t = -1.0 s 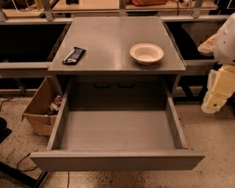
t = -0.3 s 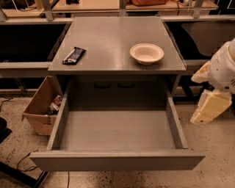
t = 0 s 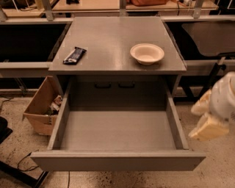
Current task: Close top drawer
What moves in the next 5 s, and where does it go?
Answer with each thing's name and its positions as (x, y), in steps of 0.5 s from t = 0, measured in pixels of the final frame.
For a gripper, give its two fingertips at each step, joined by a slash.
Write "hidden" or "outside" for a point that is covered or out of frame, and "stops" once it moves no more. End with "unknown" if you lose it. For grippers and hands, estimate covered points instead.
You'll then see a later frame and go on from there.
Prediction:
grey top drawer: (117, 126) (117, 126) (117, 126) (117, 126) (117, 126) (118, 124) (117, 119) (117, 114) (117, 108) (117, 108) (117, 105)
robot gripper with yellow fingers: (191, 111)/(189, 136) (181, 161)/(181, 166) (169, 184)/(169, 187) (162, 180)/(162, 184) (156, 175)/(154, 180) (151, 169)/(149, 175) (150, 162)/(148, 167) (147, 153)/(146, 158) (145, 142)/(144, 147) (145, 142)/(144, 147) (145, 138)/(144, 143)

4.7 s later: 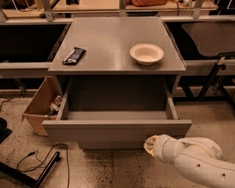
grey top drawer: (117, 108) (117, 104) (117, 101) (117, 98) (117, 96) (117, 94) (117, 93) (117, 93) (117, 91) (117, 89) (117, 89)
robot gripper with yellow fingers: (146, 142)/(145, 147) (145, 137)/(144, 141) (144, 132)/(143, 136) (143, 127)/(142, 131) (141, 123)/(140, 128) (139, 119)/(138, 124) (138, 117)/(138, 122) (138, 117)/(138, 122) (141, 110)/(138, 131) (143, 104)/(138, 138) (144, 111)/(141, 134)

